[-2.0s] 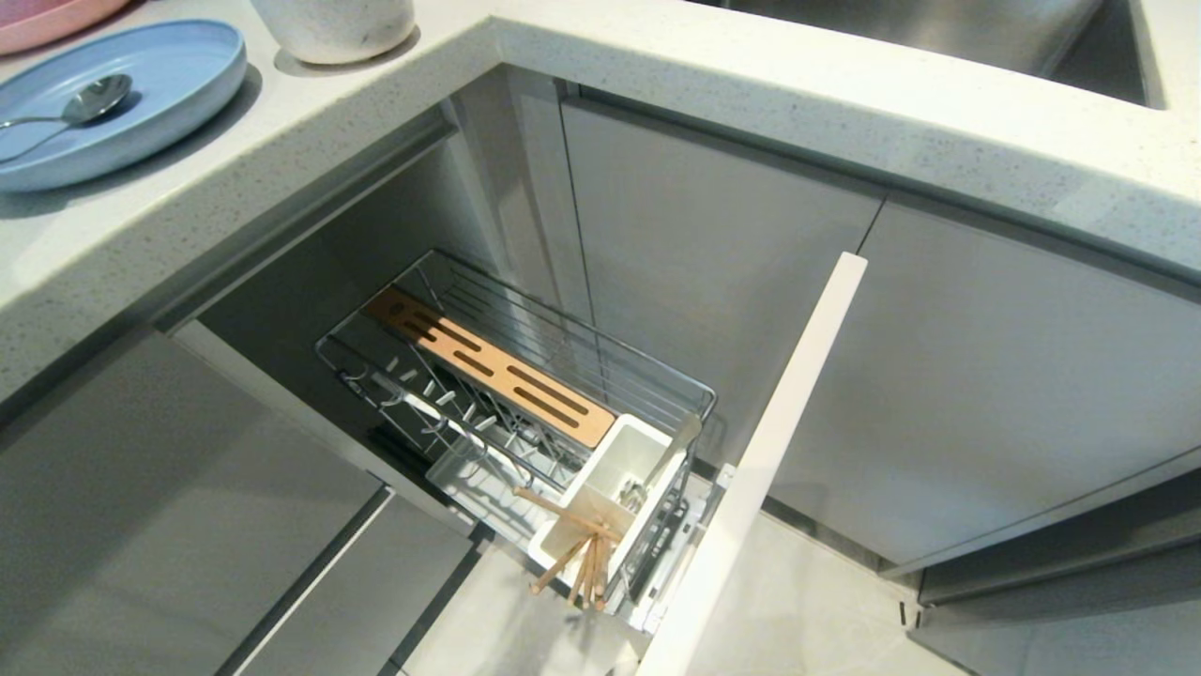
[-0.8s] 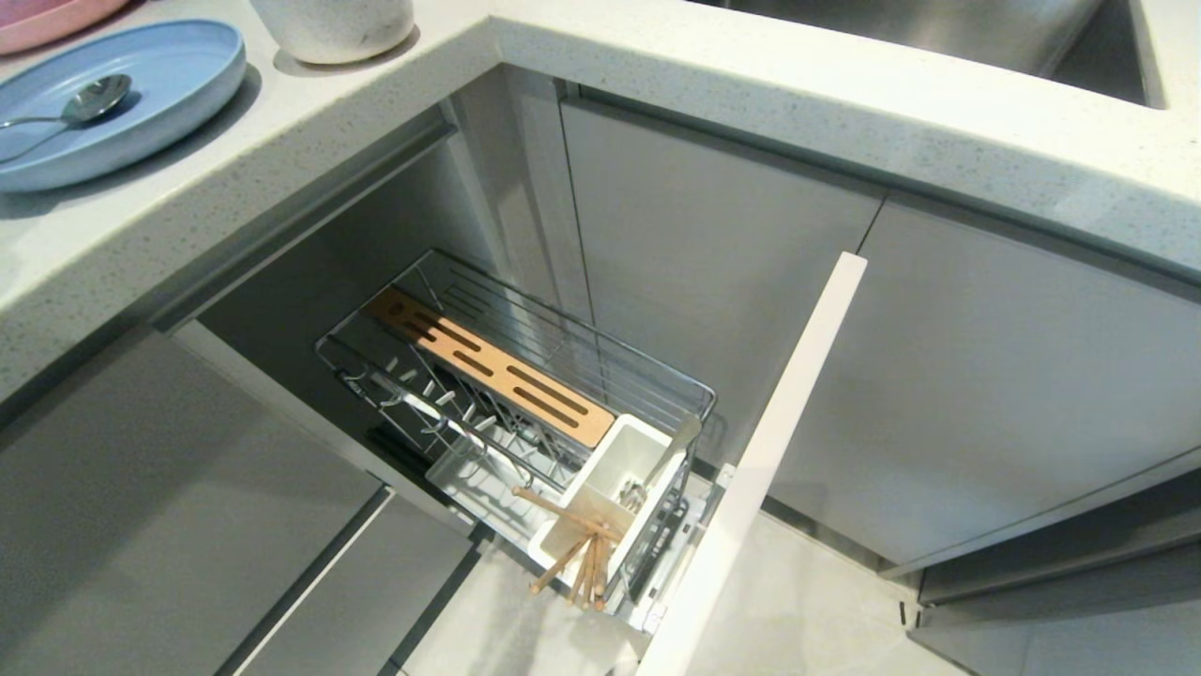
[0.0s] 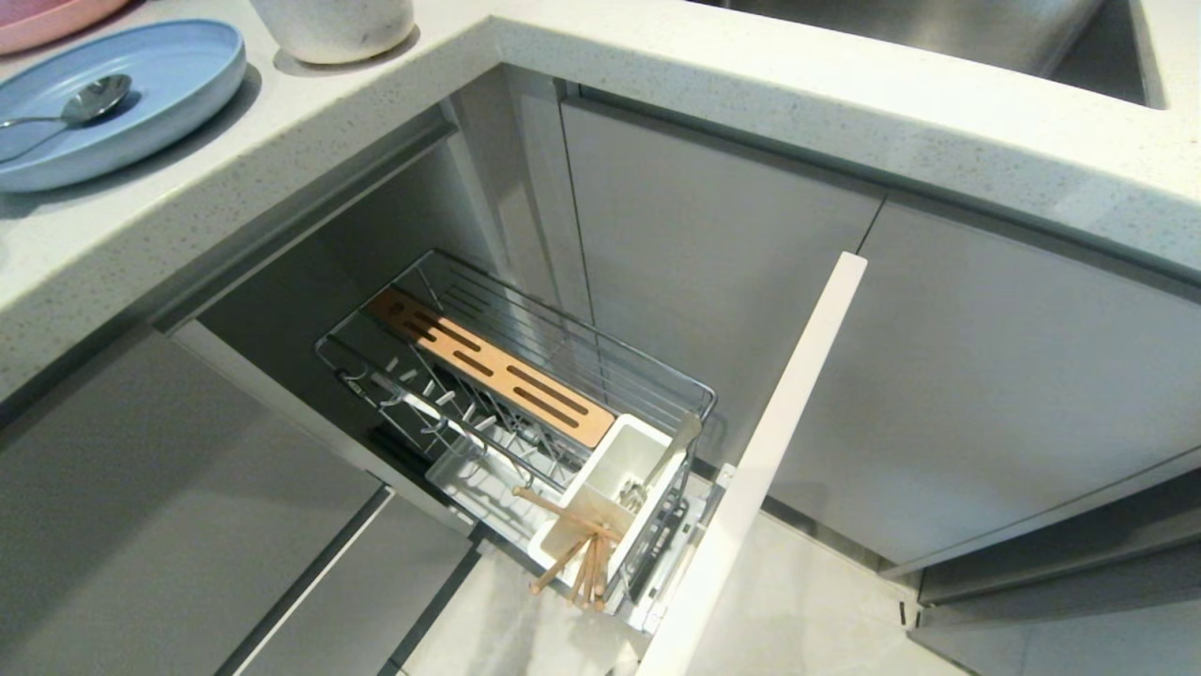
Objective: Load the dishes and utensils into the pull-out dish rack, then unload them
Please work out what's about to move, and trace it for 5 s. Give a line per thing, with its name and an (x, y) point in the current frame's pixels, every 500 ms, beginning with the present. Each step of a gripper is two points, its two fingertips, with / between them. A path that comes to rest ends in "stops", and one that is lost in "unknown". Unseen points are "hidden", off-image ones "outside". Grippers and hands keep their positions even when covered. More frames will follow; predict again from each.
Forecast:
robot's left gripper: outside outside/(39, 142) outside/(52, 148) outside/(73, 150) (5, 123)/(84, 148) (7, 128)/(87, 153) (15, 136)/(94, 159) (27, 130)/(104, 154) (29, 129)/(106, 155) (41, 136)/(91, 152) (64, 142)/(65, 143)

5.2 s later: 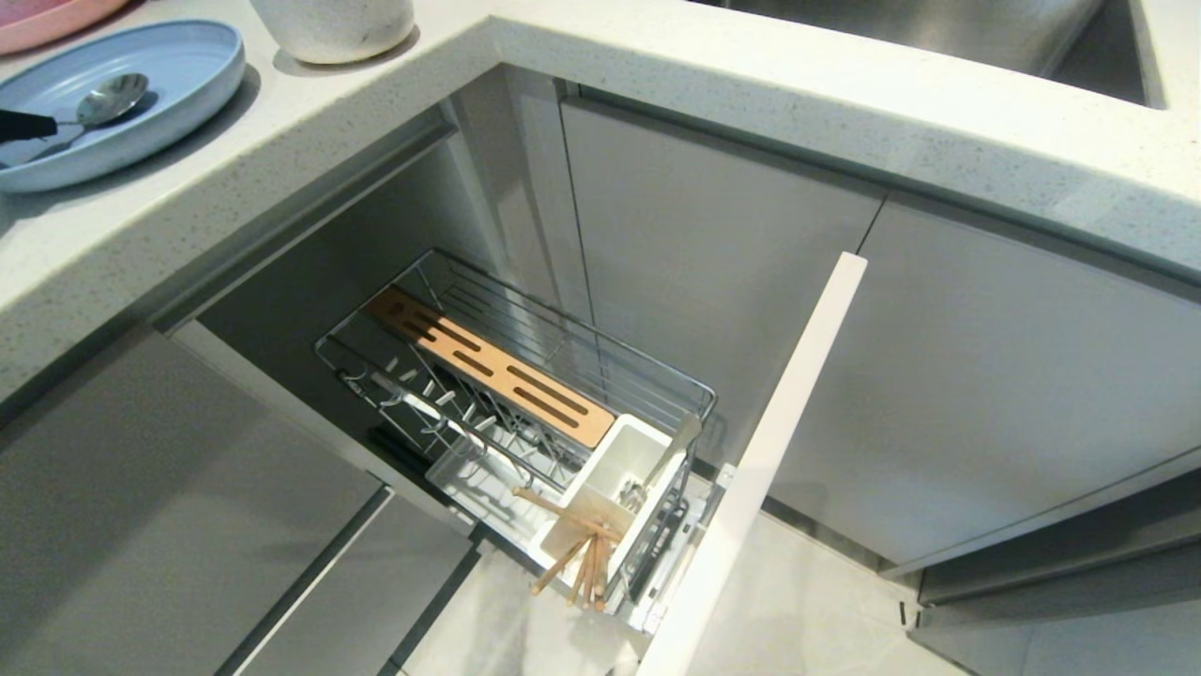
metal spoon: (71, 113) (52, 74) (47, 33) (89, 89) (156, 183) (267, 298) (392, 377) (487, 425) (531, 452) (557, 461) (575, 466)
robot's left gripper: (65, 143)/(66, 143) (34, 109)/(35, 109) (11, 57)/(12, 56) (37, 114)/(37, 112) (167, 210)/(167, 209) (363, 322)/(363, 321) (490, 388)/(491, 387) (557, 444)/(558, 443) (577, 479)/(578, 479) (595, 480)/(596, 480) (606, 477)/(608, 477)

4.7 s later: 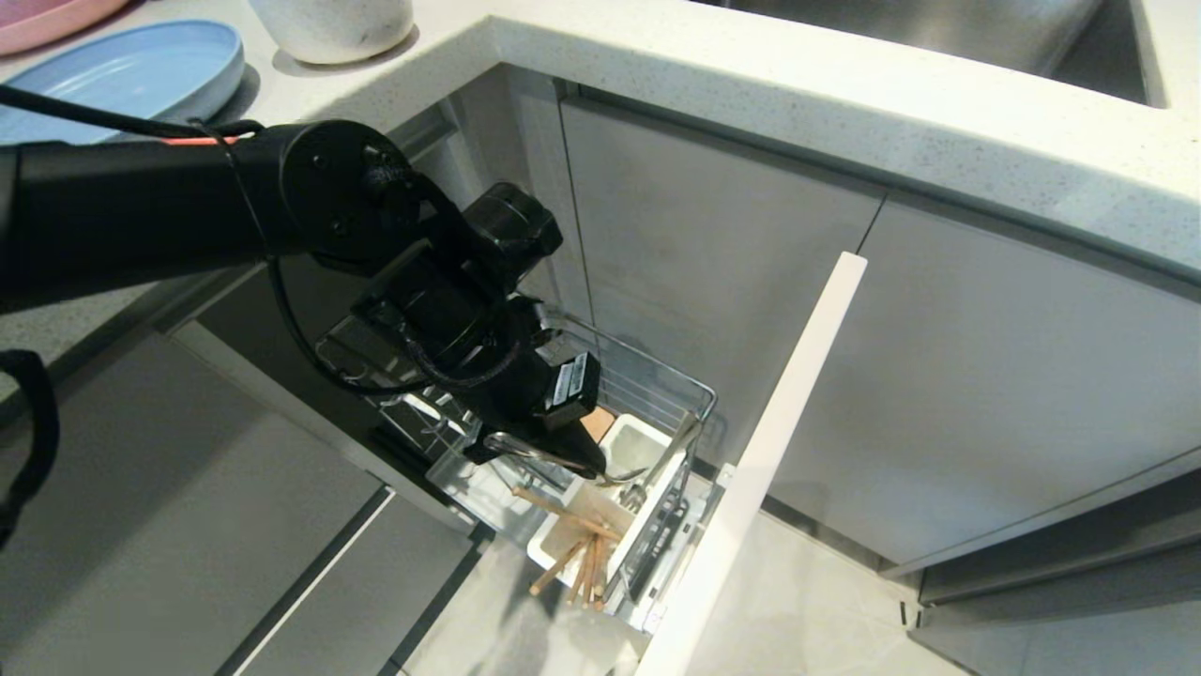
metal spoon: (569, 466) (580, 467) (591, 470) (606, 476) (645, 464) stops
robot's left gripper: (602, 479)/(603, 479) (608, 476)/(609, 476) (616, 486)/(617, 485) (611, 488)/(622, 485) (587, 494)/(647, 473) (565, 471)/(648, 437) (550, 415)/(595, 391) (453, 299)/(455, 297) (136, 112)/(137, 110) outside outside

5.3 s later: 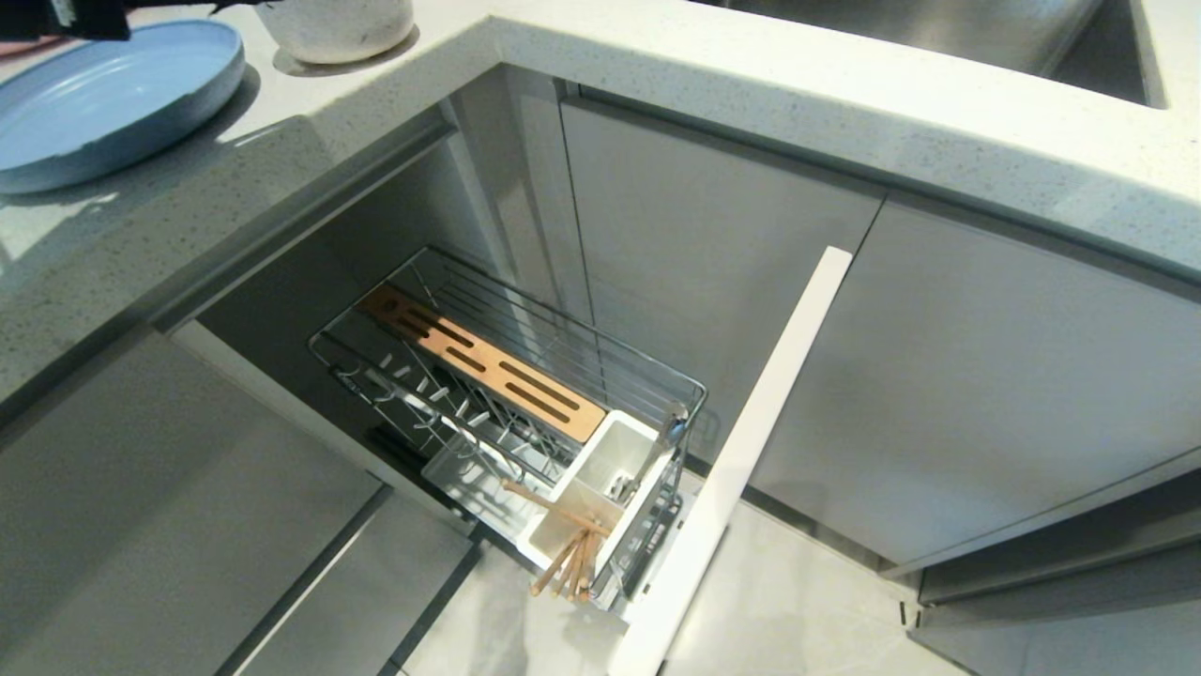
white bowl: (334, 21) (331, 22) (328, 23) (322, 27) (317, 31) (303, 23) (287, 10) (289, 10) (330, 35) (370, 60) (415, 106)
robot's left gripper: (279, 5)/(303, 10) outside (325, 10)/(425, 41) (343, 29)/(438, 60) (389, 39)/(398, 42) (388, 21)/(390, 21) outside outside outside outside outside

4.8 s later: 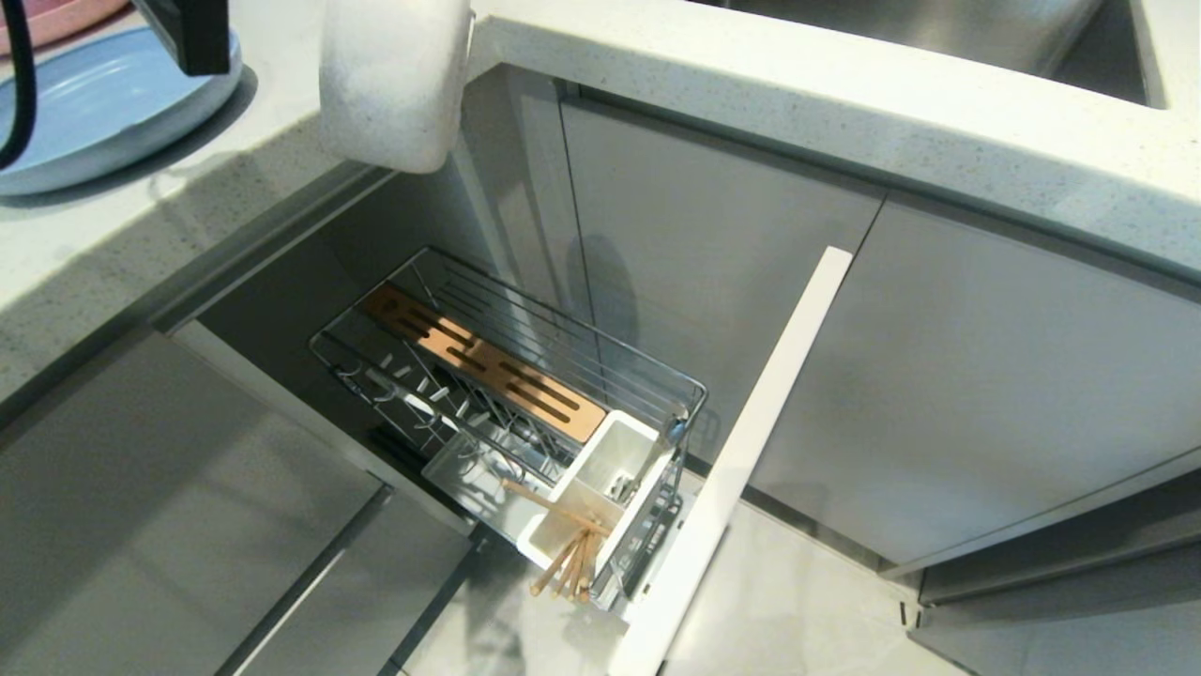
white bowl: (394, 75) (447, 153) (500, 232) (510, 273) (532, 313) (553, 333) (559, 321) (565, 311) (572, 328) (579, 335) (581, 342)
robot's left gripper: outside (451, 16)/(451, 12) (483, 153)/(484, 150) (489, 197)/(489, 195) (516, 262)/(516, 260) (540, 288)/(541, 286) (538, 252)/(538, 250) (551, 269)/(551, 268) (560, 290)/(560, 289) (565, 300)/(565, 299) (569, 309)/(569, 308)

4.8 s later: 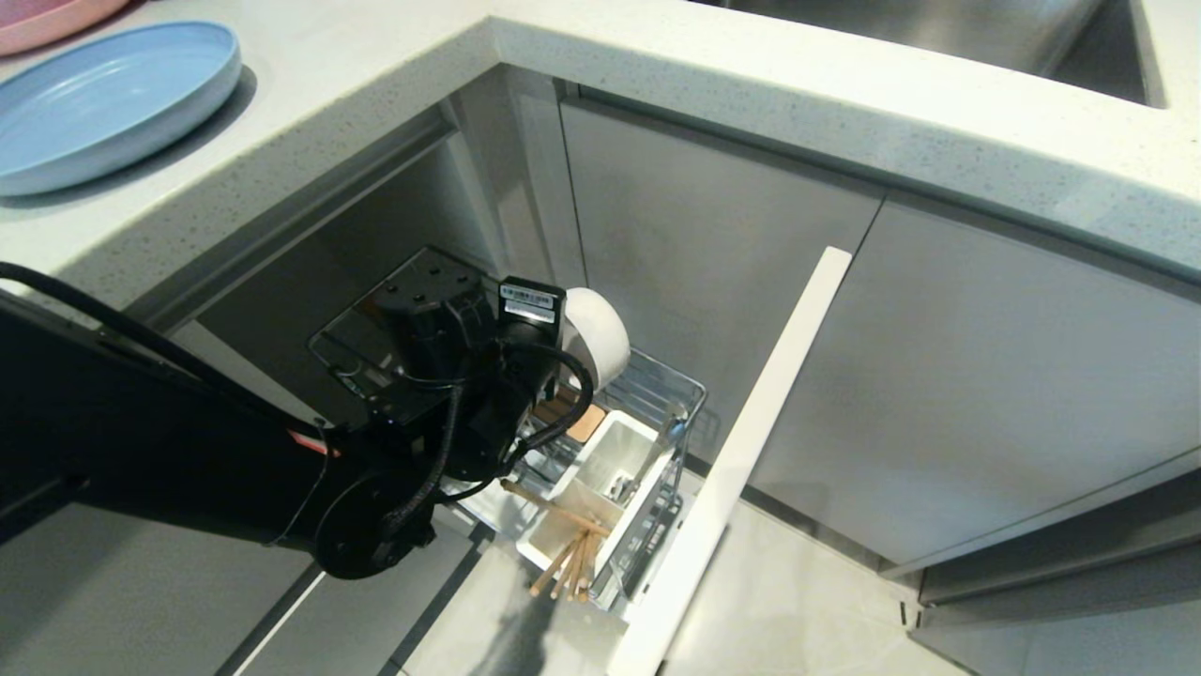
robot's left gripper: (568, 306)/(568, 305) (572, 315)/(572, 314) (576, 327)/(579, 307) (569, 346)/(581, 286) (551, 363)/(585, 286) (543, 336)/(574, 285) (558, 271)/(559, 270) (444, 157)/(446, 156) (259, 7)/(261, 5) (138, 32)/(141, 30) (58, 29)/outside

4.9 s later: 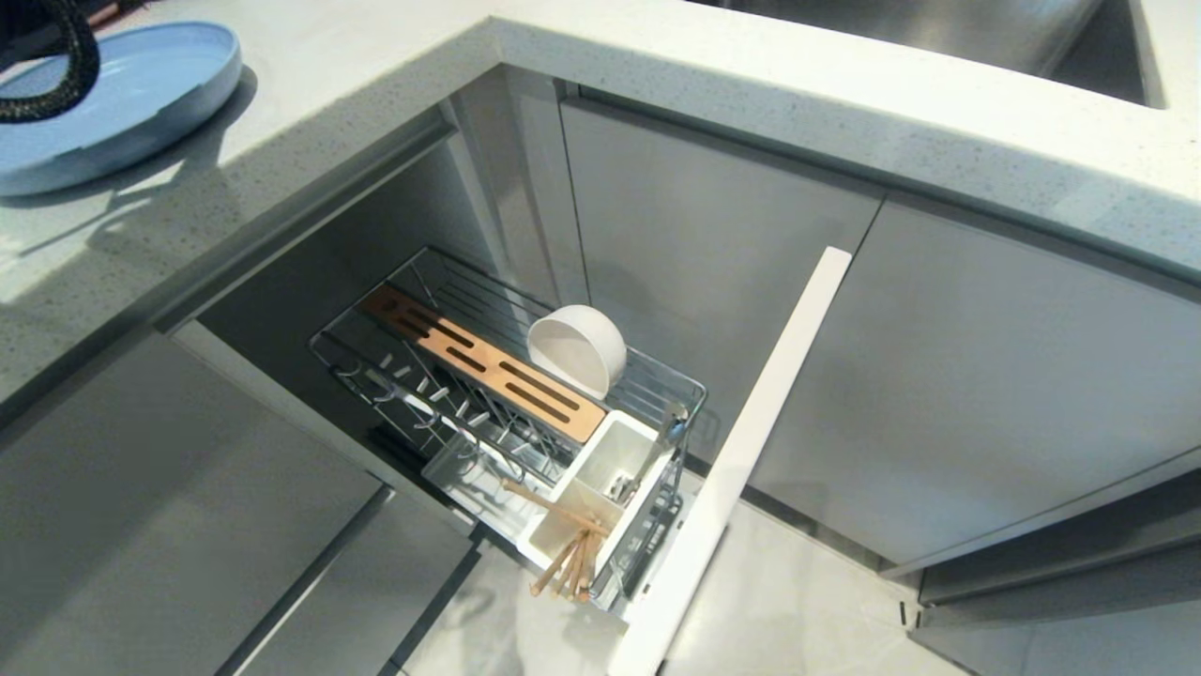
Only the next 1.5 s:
robot's left gripper: (73, 29)/outside (79, 56)/(211, 6) (150, 94)/(286, 46) (168, 107)/(307, 62)

